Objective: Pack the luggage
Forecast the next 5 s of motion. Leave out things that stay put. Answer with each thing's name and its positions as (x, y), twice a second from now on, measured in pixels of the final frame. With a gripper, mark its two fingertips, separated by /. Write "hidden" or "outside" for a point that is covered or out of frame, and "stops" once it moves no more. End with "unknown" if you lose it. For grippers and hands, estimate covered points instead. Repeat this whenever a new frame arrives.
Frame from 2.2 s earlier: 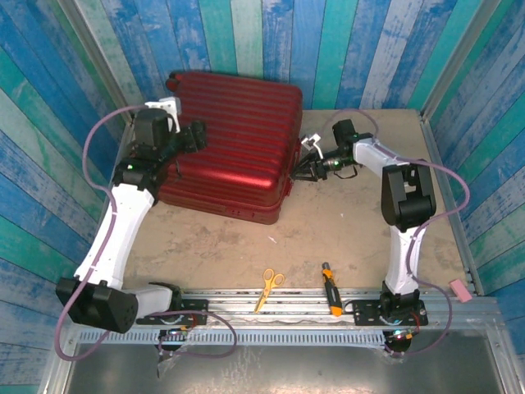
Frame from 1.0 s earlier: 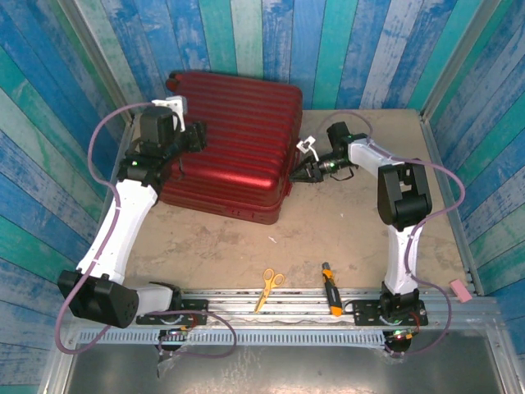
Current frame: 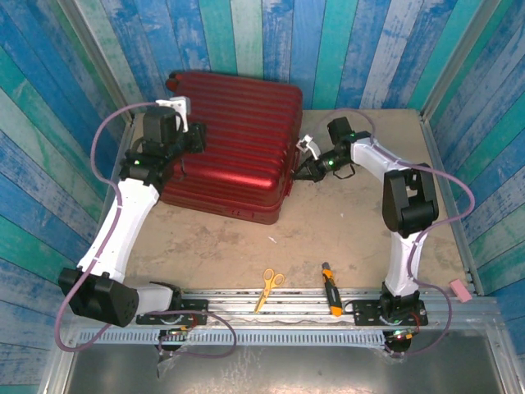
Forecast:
robot's left gripper: (191, 128)/(205, 127) (194, 130)/(208, 130) (196, 135)/(210, 135) (198, 138)/(213, 138) (196, 138)/(220, 139) (194, 137)/(223, 139) (159, 171)/(186, 154) (177, 234)/(194, 211) (155, 224)/(168, 201) (131, 209)/(146, 188) (137, 159)/(155, 141)
robot's right gripper: (294, 177)/(294, 177) (298, 162)/(298, 162) (303, 141)/(303, 141) (306, 127)/(306, 127) (303, 117)/(303, 117) (301, 110)/(301, 110) (322, 99)/(331, 100) (298, 84)/(308, 86) (296, 98)/(299, 99) (295, 112)/(294, 111) (284, 130)/(283, 129)

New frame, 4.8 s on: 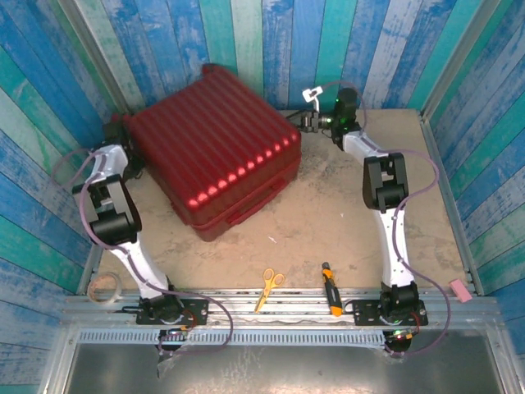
red hard-shell suitcase: (212, 150) (230, 159) (249, 163) stops
robot's left gripper: (118, 188)/(137, 170) (146, 155)/(164, 138) (146, 160)/(167, 144) (149, 121)/(175, 109) (189, 118)/(216, 113) (209, 123)/(237, 119) (215, 137)/(242, 131) (213, 134)/(241, 128) stops
robot's right gripper: (283, 124)/(282, 122) (294, 97)/(298, 97) (325, 133)/(340, 132) (338, 193)/(355, 188) (314, 230)/(328, 223) (319, 221)/(323, 219) (324, 212)/(324, 212) (323, 219)/(339, 215) (324, 231)/(339, 226) (317, 223)/(327, 218) (318, 221)/(319, 221)

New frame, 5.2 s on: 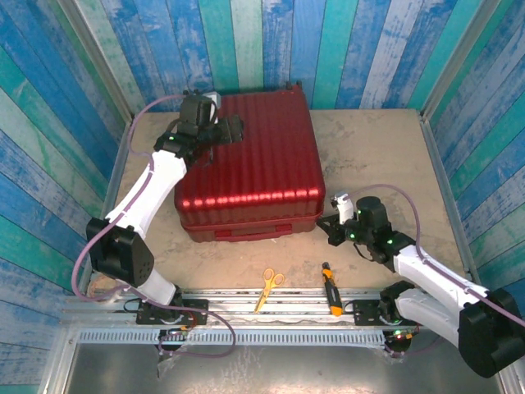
red hard-shell suitcase: (249, 163) (249, 163) (249, 163) (249, 162) (249, 160) (249, 157) (249, 155) (245, 157) (230, 161) stops
robot's left gripper: (213, 130)/(242, 125) (214, 128)/(242, 123) (213, 125)/(242, 121) (213, 123)/(242, 121) (210, 124)/(238, 122) (213, 123)/(242, 123) (210, 126)/(240, 127) (158, 149)/(181, 133) (156, 139)/(180, 124) (154, 138)/(179, 125) (113, 175)/(137, 155)
robot's right gripper: (319, 221)/(319, 221) (322, 217)/(322, 217) (325, 208)/(325, 208) (323, 192)/(323, 192) (320, 184)/(322, 183) (320, 174)/(321, 173) (330, 164)/(336, 162) (313, 150)/(317, 148) (297, 177)/(300, 174) (322, 168)/(333, 163) (356, 179)/(386, 176)

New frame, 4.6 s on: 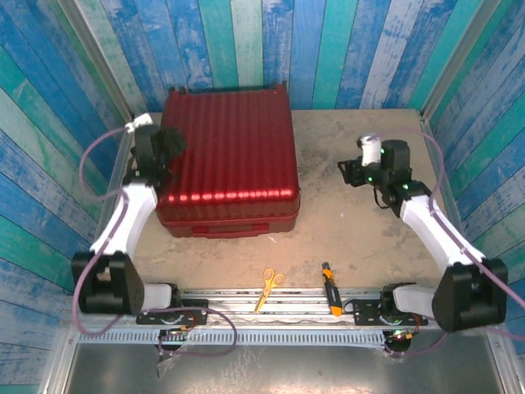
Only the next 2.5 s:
red hard-shell suitcase: (226, 162) (226, 162) (227, 162) (239, 159) (251, 155) (258, 154)
robot's left gripper: (148, 144)/(174, 131) (105, 191)/(125, 168) (121, 199)/(144, 182) (161, 170)/(188, 168) stops
robot's right gripper: (338, 164)/(356, 159) (354, 183)/(384, 180) (349, 180)/(377, 175) (347, 182)/(375, 176) (350, 178)/(379, 173) (350, 178)/(379, 173)

